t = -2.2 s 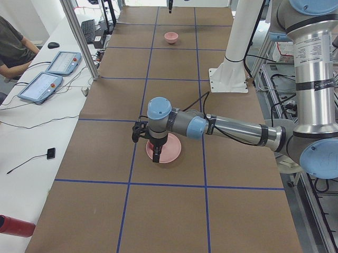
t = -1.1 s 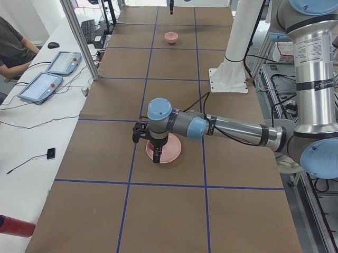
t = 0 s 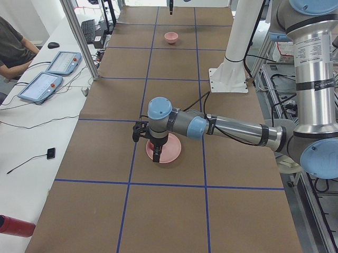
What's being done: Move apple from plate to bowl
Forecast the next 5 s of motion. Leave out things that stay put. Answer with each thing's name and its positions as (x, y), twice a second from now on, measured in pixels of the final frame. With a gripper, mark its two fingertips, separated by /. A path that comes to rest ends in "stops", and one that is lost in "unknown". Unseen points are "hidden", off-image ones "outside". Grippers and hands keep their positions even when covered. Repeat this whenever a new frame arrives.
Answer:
small pink bowl: (171, 37) (171, 37) (171, 37) (171, 37) (171, 37) (171, 37) (171, 37) (170, 37) (168, 41) (164, 49) (160, 58)
robot's right gripper: (171, 15)/(171, 11) (171, 15)/(171, 11) (171, 16)/(171, 12) (170, 19)/(170, 16) (169, 26)/(168, 23) (169, 34)/(169, 30) (169, 37)/(168, 34) (169, 36)/(169, 36) (168, 34)/(168, 34) (166, 43)/(166, 43) (162, 56)/(162, 56)

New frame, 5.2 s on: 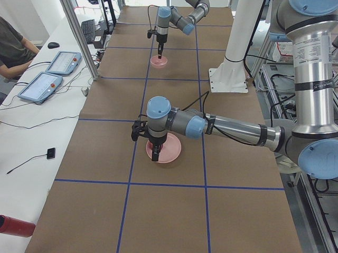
small pink bowl: (158, 62) (156, 66) (153, 70) (151, 73) stops
robot's left gripper: (155, 159)/(158, 143) (156, 159)/(159, 143) (156, 159)/(159, 143) (156, 160)/(159, 143) (156, 160)/(159, 143) (156, 160)/(158, 143) (150, 159)/(155, 143) (148, 152)/(151, 137) (150, 148)/(152, 134) (151, 148)/(154, 134) (151, 149)/(154, 136)
robot's right gripper: (159, 61)/(159, 60) (155, 66)/(155, 66) (153, 69)/(154, 69) (153, 70)/(153, 70) (152, 70)/(154, 67) (154, 46)/(156, 42) (165, 21)/(163, 17) (169, 15)/(167, 12) (171, 15)/(169, 12) (171, 14)/(169, 12) (167, 15)/(165, 12)

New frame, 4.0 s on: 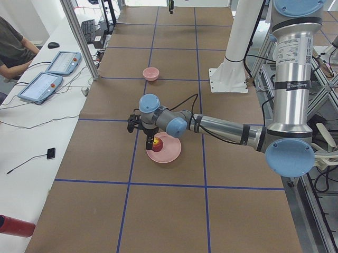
red apple: (156, 144) (156, 144) (156, 144) (156, 144) (156, 144) (156, 144) (155, 136) (153, 115) (151, 88) (150, 65) (150, 69)
robot's left gripper: (150, 148)/(152, 134) (151, 148)/(154, 134) (151, 149)/(154, 136) (154, 149)/(157, 136) (156, 151)/(158, 139) (155, 152)/(157, 140) (155, 148)/(158, 138) (147, 114)/(149, 104) (150, 83)/(151, 75) (150, 68)/(150, 62) (150, 71)/(150, 65)

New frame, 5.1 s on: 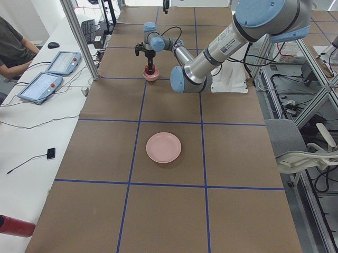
robot's left gripper: (150, 73)/(150, 67) (150, 77)/(150, 70) (151, 78)/(151, 70) (150, 73)/(150, 65) (152, 87)/(153, 77) (151, 117)/(156, 107) (145, 142)/(153, 129) (147, 160)/(154, 145) (150, 158)/(155, 142) stops
robot's right gripper: (166, 14)/(164, 12) (166, 14)/(164, 12) (166, 14)/(164, 12) (166, 15)/(164, 12) (166, 14)/(164, 11) (166, 12)/(164, 8) (168, 14)/(166, 9) (166, 11)/(164, 6) (171, 10)/(169, 6) (173, 11)/(172, 7) (173, 11)/(172, 7)

